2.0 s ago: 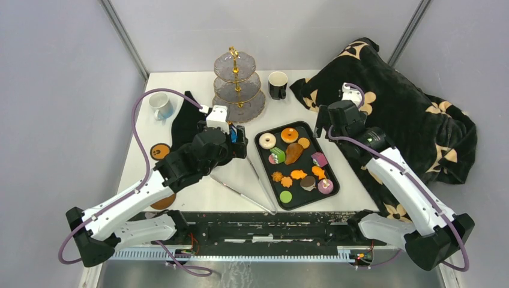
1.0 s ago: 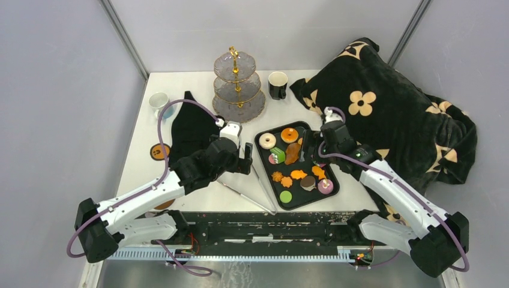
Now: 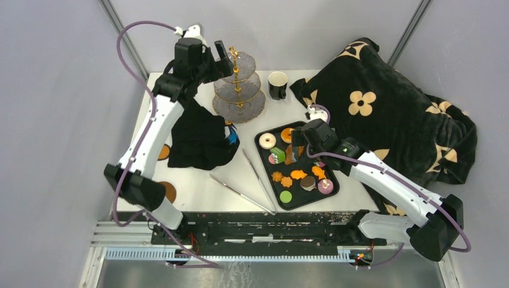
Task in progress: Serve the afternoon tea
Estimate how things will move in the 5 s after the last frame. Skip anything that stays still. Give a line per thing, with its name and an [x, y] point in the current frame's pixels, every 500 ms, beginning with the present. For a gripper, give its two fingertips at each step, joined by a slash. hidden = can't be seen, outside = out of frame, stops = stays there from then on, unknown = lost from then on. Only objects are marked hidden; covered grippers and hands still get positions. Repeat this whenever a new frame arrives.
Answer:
three-tier glass cake stand: [238, 90] [238, 90] [238, 90] [239, 90] [243, 92] [247, 96] stops
robot's left gripper: [211, 72]/[234, 66] [224, 49]/[246, 44] [234, 57]/[248, 56] [237, 56]/[238, 56] [244, 63]/[245, 63] [246, 70]/[246, 70] [253, 70]/[253, 70] [243, 78]/[261, 77] [206, 99]/[227, 97] [222, 157]/[235, 157] [213, 158]/[225, 155]
robot's right gripper: [294, 154]/[317, 151] [295, 154]/[318, 153] [295, 156]/[318, 154] [295, 158]/[318, 155] [294, 159]/[317, 156] [295, 158]/[318, 156] [296, 161]/[319, 159] [289, 165]/[312, 162] [256, 191]/[267, 185] stops

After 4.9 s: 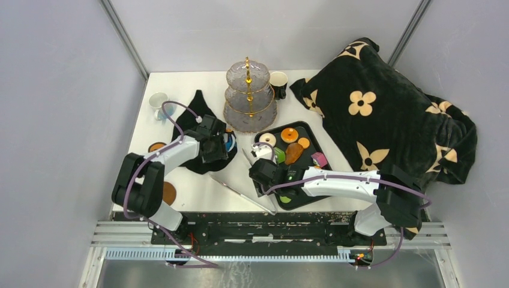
black cloth with blue patch: [201, 138] [197, 129] stops
metal tongs: [251, 187] [251, 187] [249, 189] [249, 189] [249, 189] [248, 188] [248, 186] [247, 183] [246, 181] [251, 179] [261, 173]
robot's left gripper: [214, 160]/[226, 157] [210, 138]/[223, 135] [211, 126]/[228, 122] [207, 134]/[229, 130] [207, 136]/[228, 131] [206, 138]/[228, 134] [202, 125]/[225, 121] [202, 127]/[225, 124] stops
robot's right gripper: [258, 187]/[270, 182] [257, 194]/[269, 187] [250, 198]/[269, 187] [246, 201]/[264, 189] [246, 204]/[262, 190] [248, 194]/[254, 190] [251, 194]/[252, 193] [252, 192]/[257, 187] [244, 192]/[261, 179] [242, 189]/[256, 180] [261, 180]/[261, 180]

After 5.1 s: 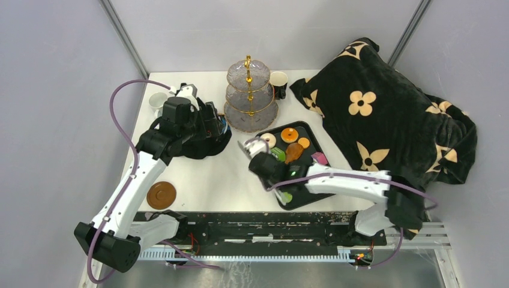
metal tongs: [262, 172] [296, 166] [311, 175] [303, 169] [300, 167] [296, 168] [297, 164] [299, 159] [296, 139] [287, 96] [282, 91]
green cake slice: [278, 154] [278, 154] [278, 154] [278, 154] [277, 154] [276, 153] [276, 146] [275, 138] [273, 114] [269, 67] [266, 66]
robot's right gripper: [264, 174]/[264, 174] [311, 172]/[311, 172] [306, 179]/[315, 174] [300, 172]/[309, 168] [296, 169]/[306, 165] [291, 170]/[301, 167] [290, 172]/[297, 169] [299, 171]/[299, 171] [298, 136]/[299, 136] [287, 98]/[289, 97] [280, 93]/[282, 92]

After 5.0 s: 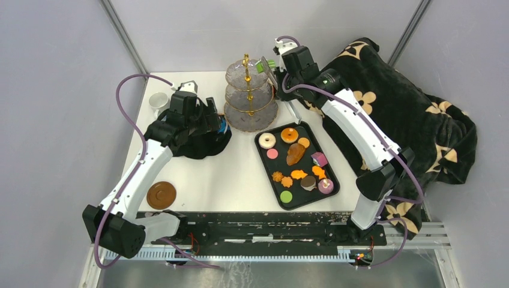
metal tongs: [282, 91] [274, 88] [270, 88] [273, 89] [282, 89] [309, 121] [312, 157] [311, 163] [313, 162] stops
green cake slice: [266, 66] [255, 64] stops
robot's right gripper: [280, 93]/[282, 92] [273, 90]/[275, 89] [269, 92]/[273, 91] [267, 92]/[276, 89] [275, 89]/[283, 86] [308, 123]/[312, 122] [308, 159]/[314, 158] [306, 164]/[316, 164] [307, 162]/[313, 161] [309, 162]/[314, 162] [313, 164]/[318, 164]

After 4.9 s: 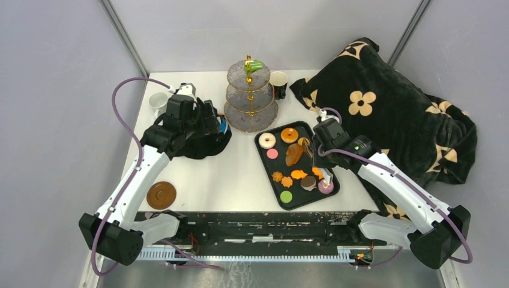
metal tongs: [317, 162] [313, 166] [309, 165] [309, 157] [294, 138] [284, 128] [276, 118] [271, 116] [274, 114] [292, 127] [318, 151]
brown croissant: [294, 154] [295, 153] [297, 150] [294, 138] [281, 121] [272, 114] [263, 106] [256, 103] stops
robot's right gripper: [313, 162]/[317, 162] [306, 166]/[318, 167] [307, 165]/[309, 165] [310, 160]/[312, 160] [290, 139]/[293, 139] [284, 129]/[286, 130] [276, 117]/[278, 118] [270, 117]/[275, 118] [272, 117]/[280, 120] [288, 126]/[292, 127] [313, 150]/[319, 150]

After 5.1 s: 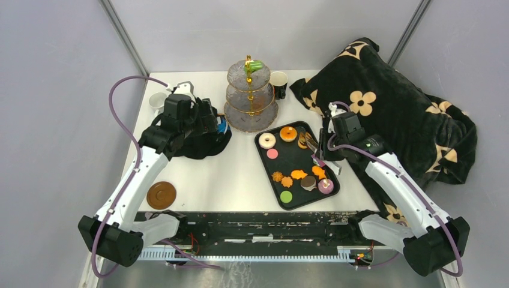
metal tongs: [322, 154] [322, 161] [317, 159] [317, 155] [315, 148] [302, 148] [280, 138] [268, 130] [258, 127] [252, 128] [249, 127]
round orange biscuit: [303, 143] [303, 143] [305, 142] [304, 145] [298, 134] [280, 134] [261, 126] [251, 118] [242, 115] stops
robot's left gripper: [193, 125]/[216, 121] [193, 126]/[216, 122] [193, 126]/[216, 122] [194, 126]/[217, 122] [193, 125]/[216, 121] [191, 125]/[214, 120] [189, 124]/[213, 119] [184, 123]/[208, 118] stops
robot's right gripper: [316, 155]/[323, 154] [318, 163]/[327, 162] [314, 160]/[323, 159] [316, 157]/[324, 156] [312, 150]/[320, 149] [298, 149]/[305, 148] [278, 140]/[285, 138] [266, 132]/[273, 131] [255, 127]/[262, 127] [249, 126]/[256, 126] [245, 124]/[255, 124]

